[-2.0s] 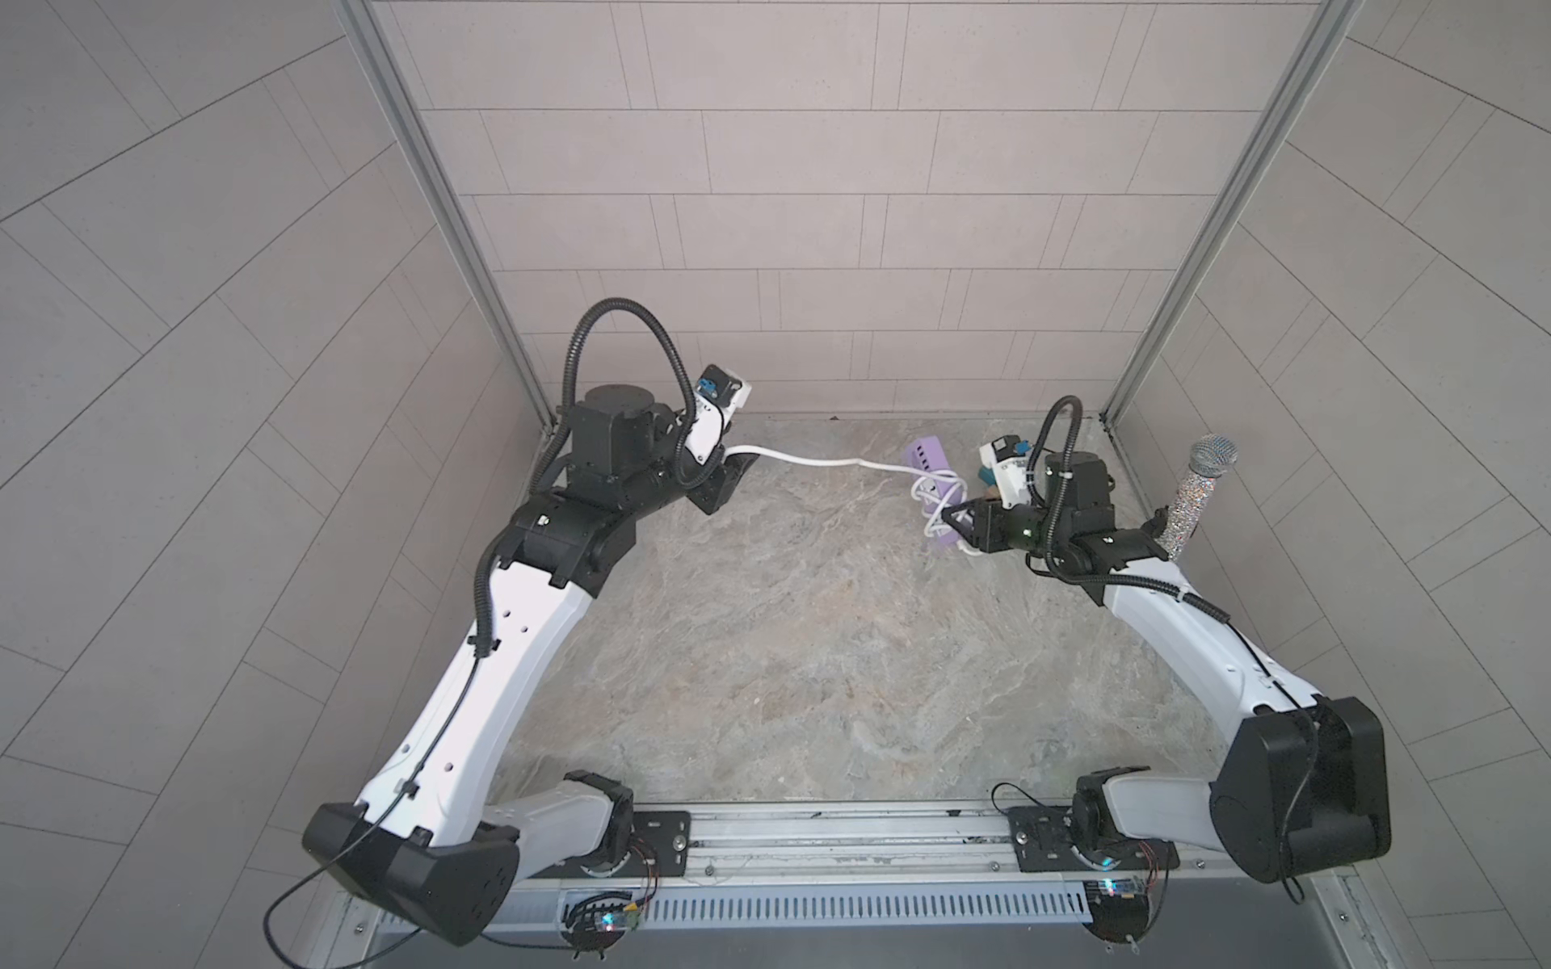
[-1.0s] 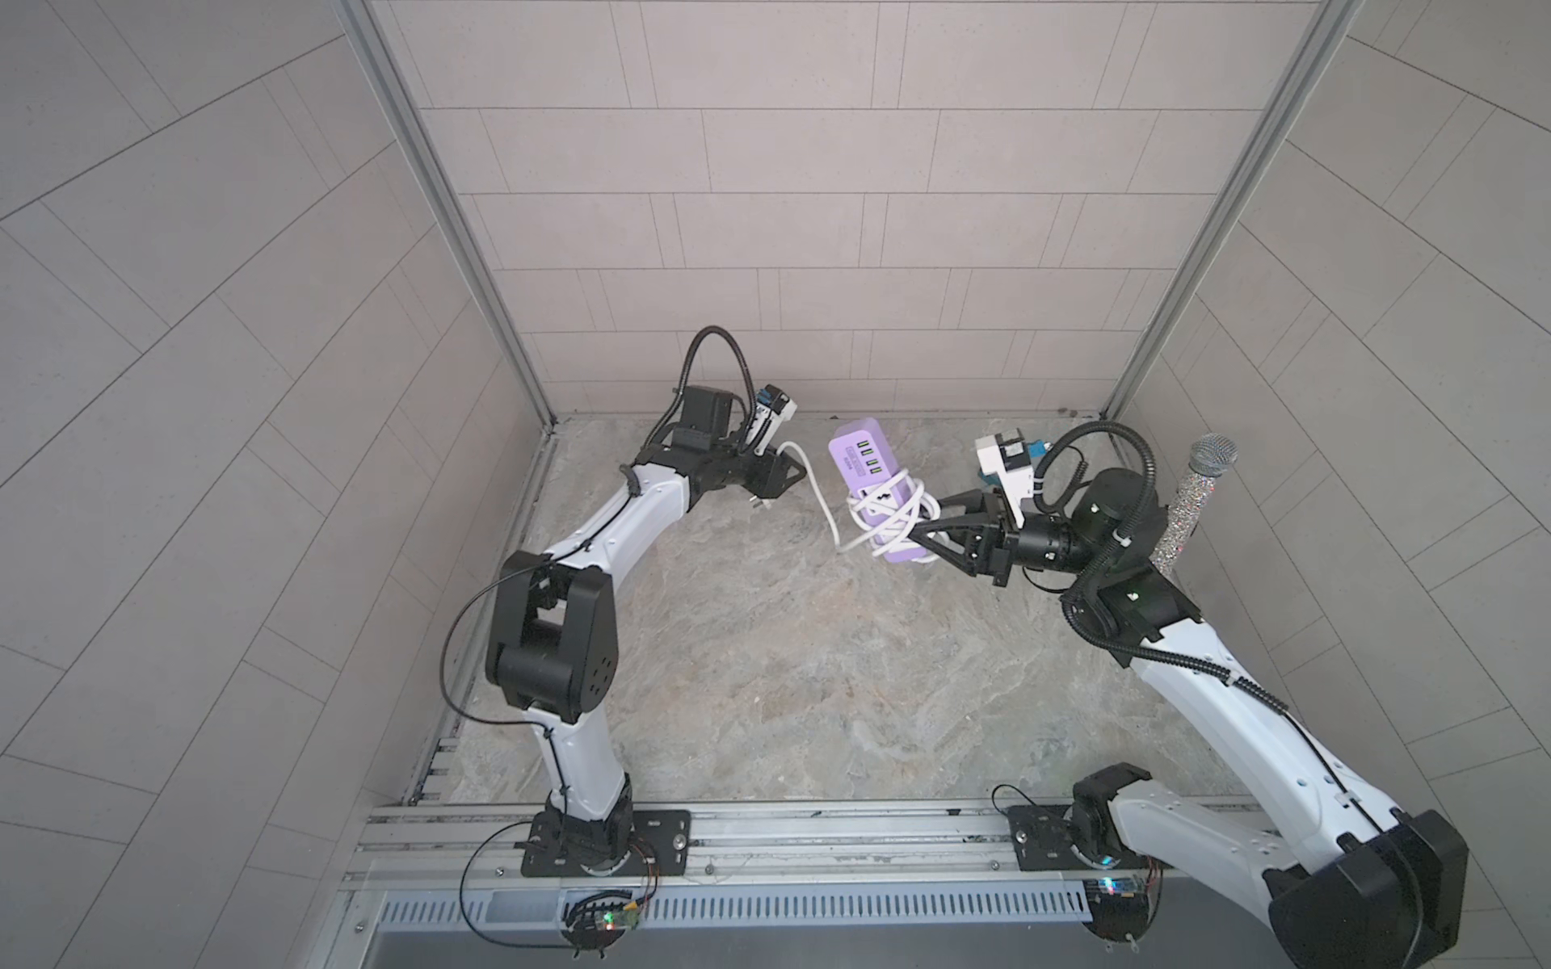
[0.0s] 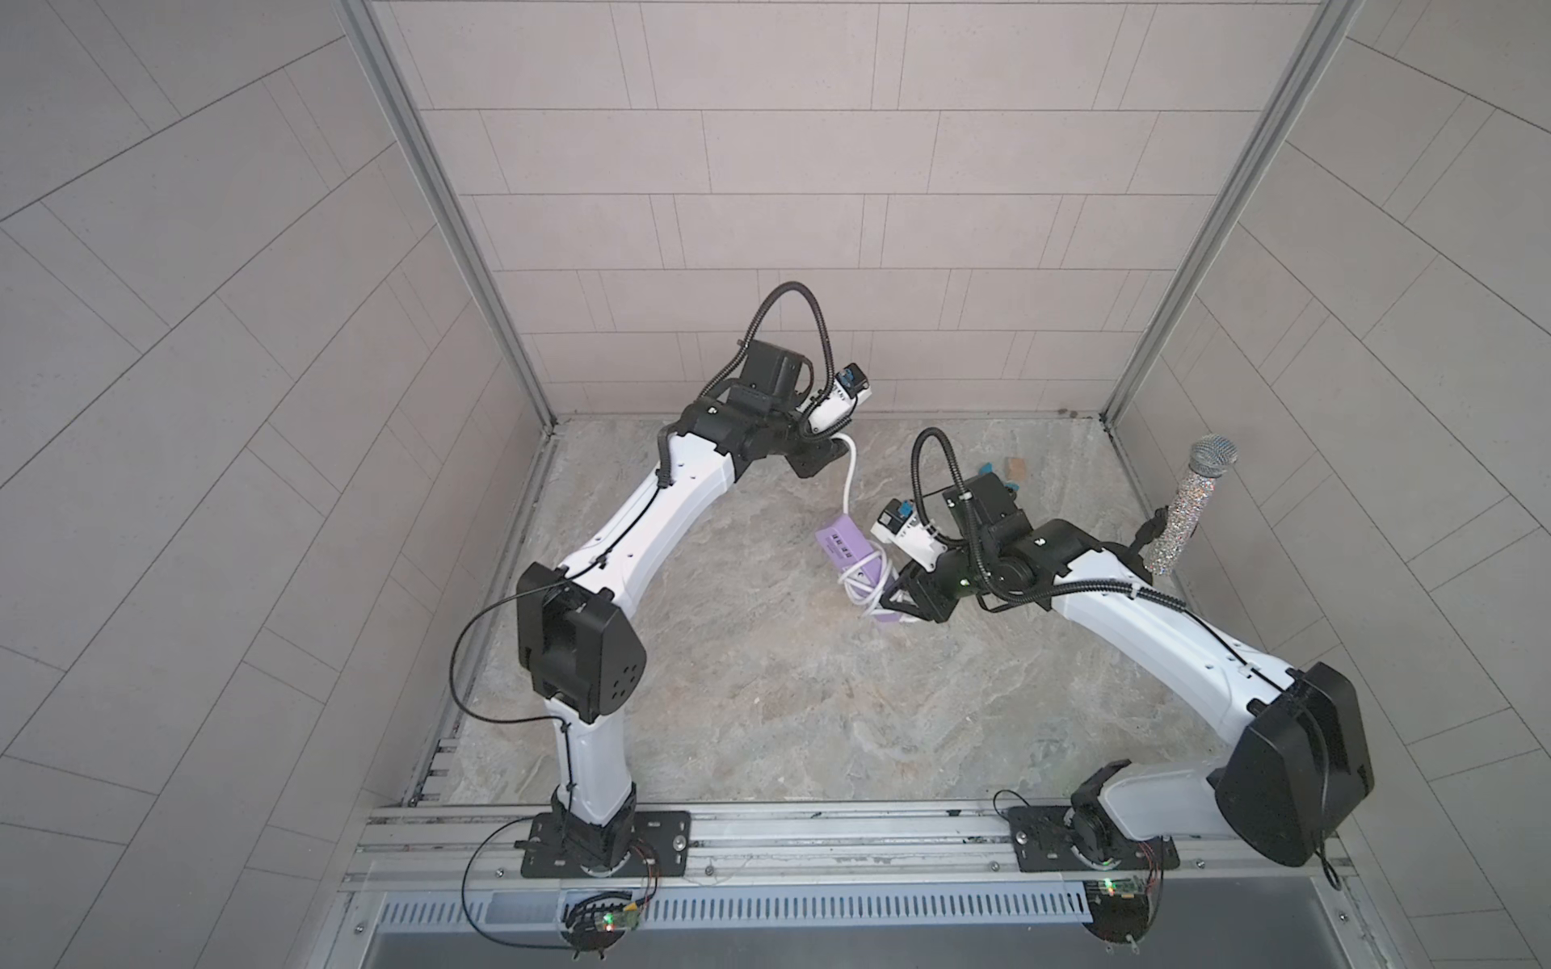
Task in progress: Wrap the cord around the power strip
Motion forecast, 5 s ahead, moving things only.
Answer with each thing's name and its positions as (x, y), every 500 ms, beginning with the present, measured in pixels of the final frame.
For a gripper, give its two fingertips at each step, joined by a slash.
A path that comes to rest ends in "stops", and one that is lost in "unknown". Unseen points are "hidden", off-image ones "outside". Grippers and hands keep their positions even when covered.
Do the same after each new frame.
purple power strip with white cord: (860, 569) (897, 545) (916, 509) (906, 504) (897, 516) (887, 533) (888, 530) (876, 552) (851, 597) stops
left gripper: (846, 451)/(838, 443) (864, 489)/(857, 482) (856, 540)/(848, 533) (858, 552)/(851, 543) (863, 569)/(856, 560) (858, 582)/(851, 576) (858, 589)/(851, 583) (856, 595)/(849, 588) (839, 587)/(829, 580) (806, 579)/(793, 570) (794, 602)/(790, 583)
right gripper: (880, 596)/(889, 606) (906, 572)/(916, 581) (916, 540)/(926, 550) (914, 531)/(921, 540) (909, 543)/(916, 552) (909, 547)/(917, 556) (912, 539)/(919, 549) (916, 522)/(919, 533) (907, 540)/(910, 553) (881, 597)/(893, 611) (865, 613)/(879, 625)

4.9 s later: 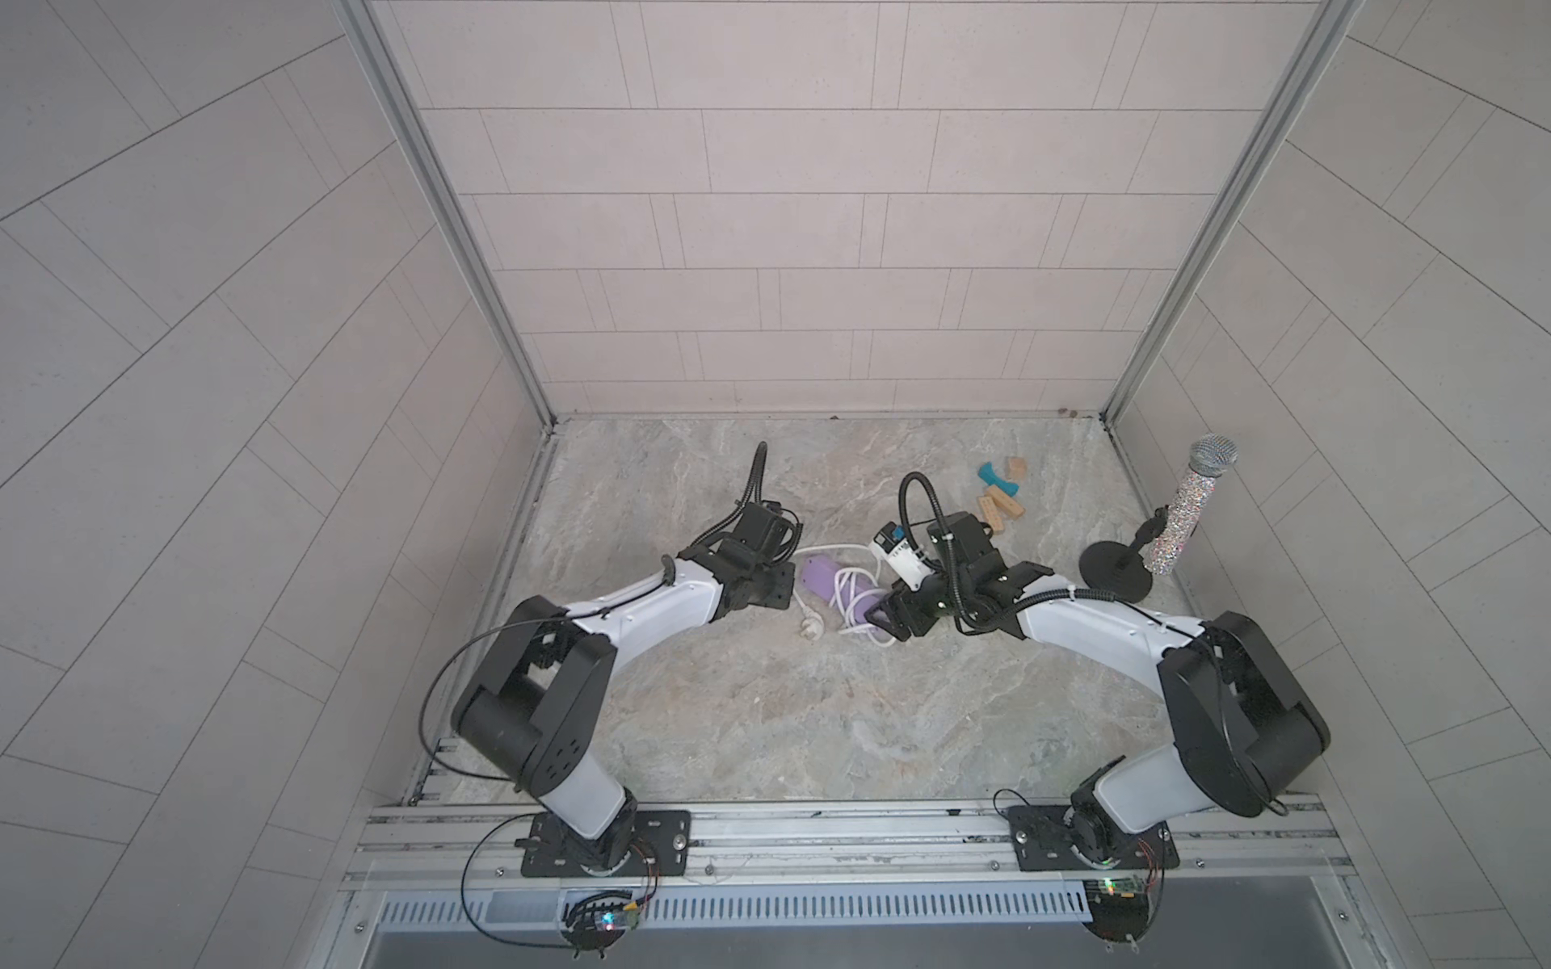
left gripper: (792, 601)/(788, 581) (802, 608)/(800, 589) (806, 604)/(804, 587) (809, 595)/(808, 583) (801, 595)/(798, 587) (791, 590)/(785, 585) (789, 594)/(780, 591) (792, 625)/(780, 620) (782, 608)/(772, 605) (778, 595)/(768, 593) (762, 635)/(752, 632)

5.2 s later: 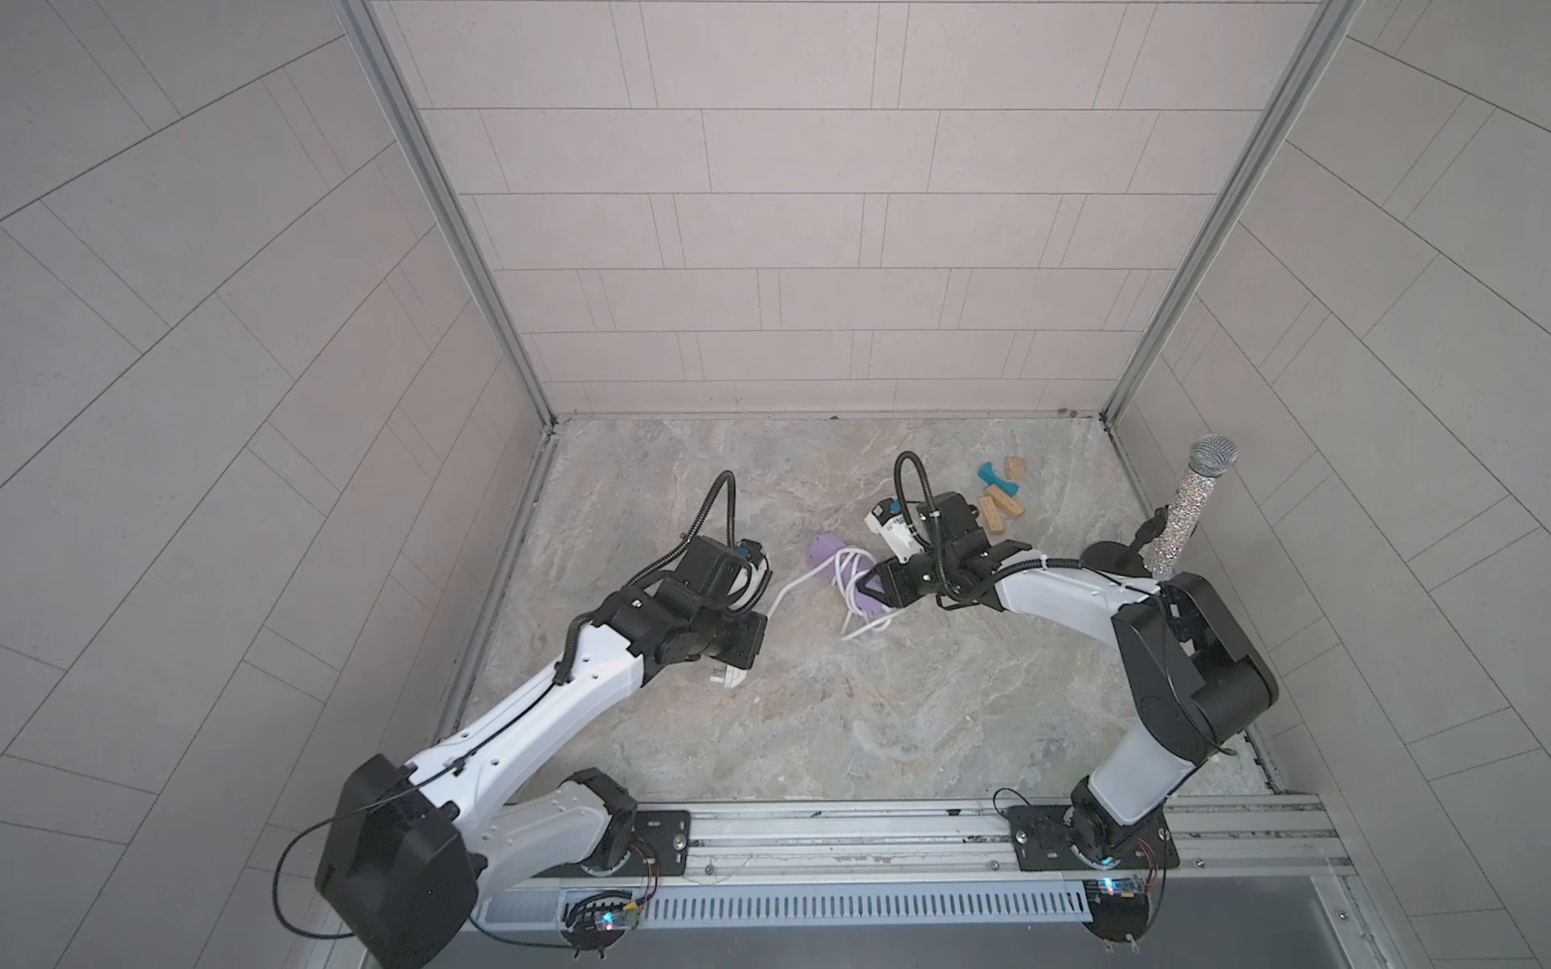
purple power strip with white cord: (851, 579) (856, 564) (860, 518) (878, 496) (904, 495) (919, 495) (911, 537) (882, 603) (855, 651) (829, 644) (829, 642)
left gripper: (751, 664)/(742, 661) (778, 656)/(768, 654) (814, 612)/(807, 608) (847, 573)/(842, 564) (854, 578)/(849, 564) (833, 591)/(834, 573) (801, 595)/(799, 580) (775, 594)/(761, 589) (753, 612)/(736, 606) (763, 627)/(746, 620) (780, 638)/(764, 630)
right gripper: (856, 581)/(868, 594) (863, 564)/(872, 577) (871, 524)/(880, 538) (890, 503)/(899, 516) (916, 500)/(923, 514) (930, 500)/(938, 514) (921, 542)/(930, 556) (892, 610)/(902, 623) (865, 662)/(877, 673) (841, 652)/(851, 666) (865, 631)/(876, 646)

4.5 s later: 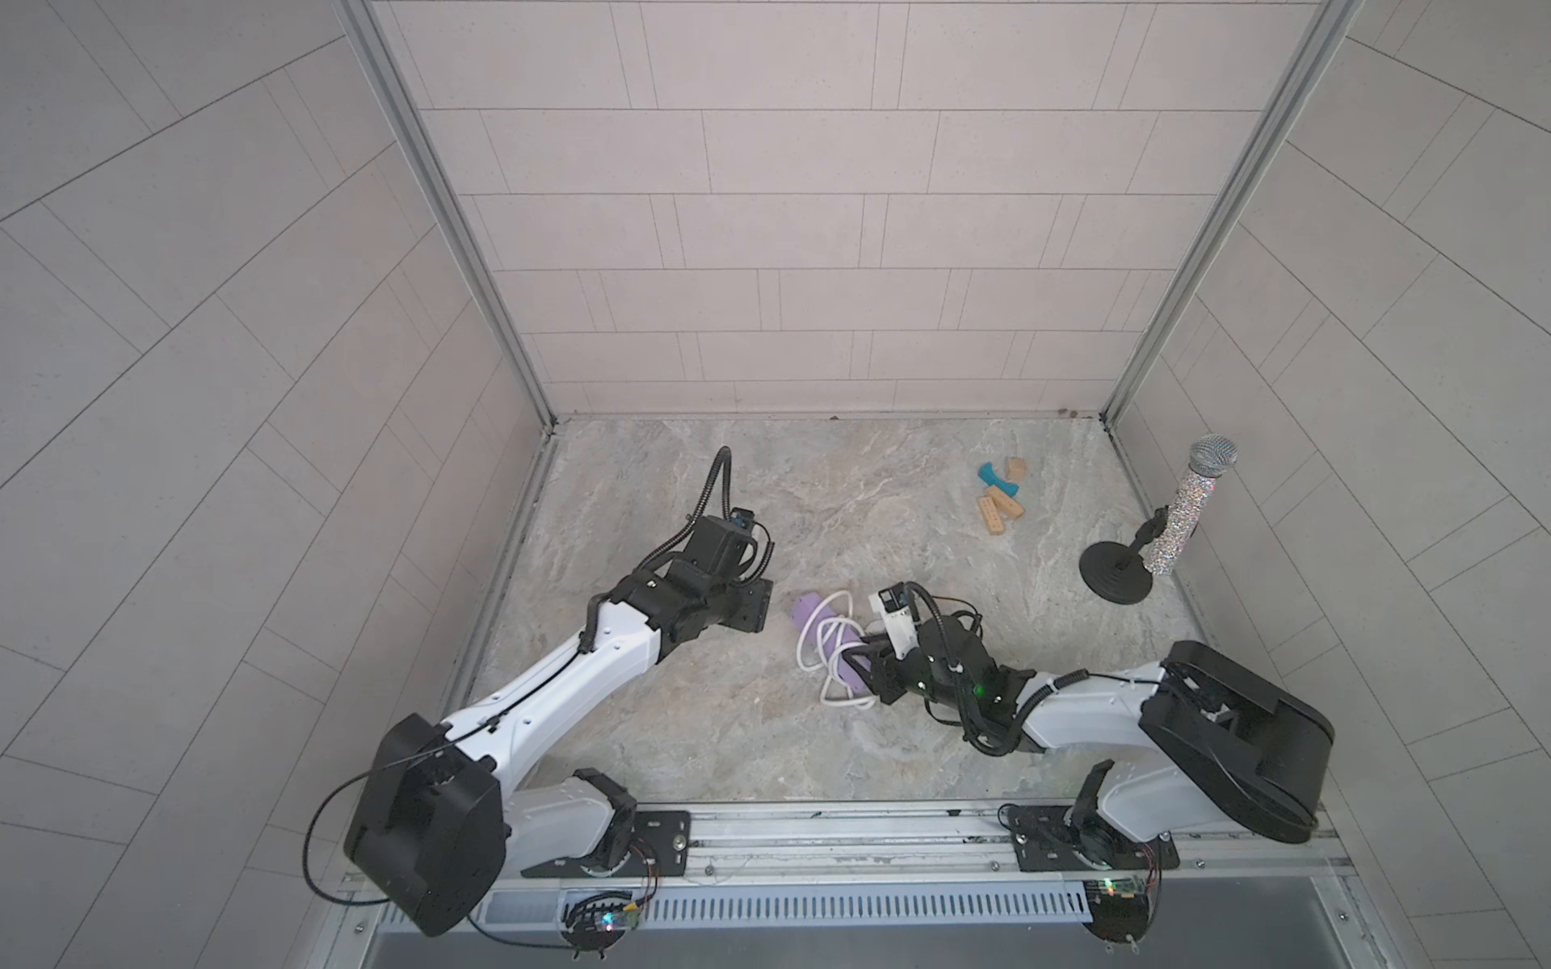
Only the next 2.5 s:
left gripper: (763, 627)/(746, 620) (780, 638)/(764, 630) (784, 641)/(769, 631) (740, 612)/(727, 603) (697, 582)/(685, 574) (671, 564)/(659, 557)
right gripper: (841, 652)/(851, 666) (865, 631)/(876, 646) (893, 611)/(904, 626) (932, 587)/(940, 606) (972, 564)/(977, 586) (996, 550)/(999, 574)

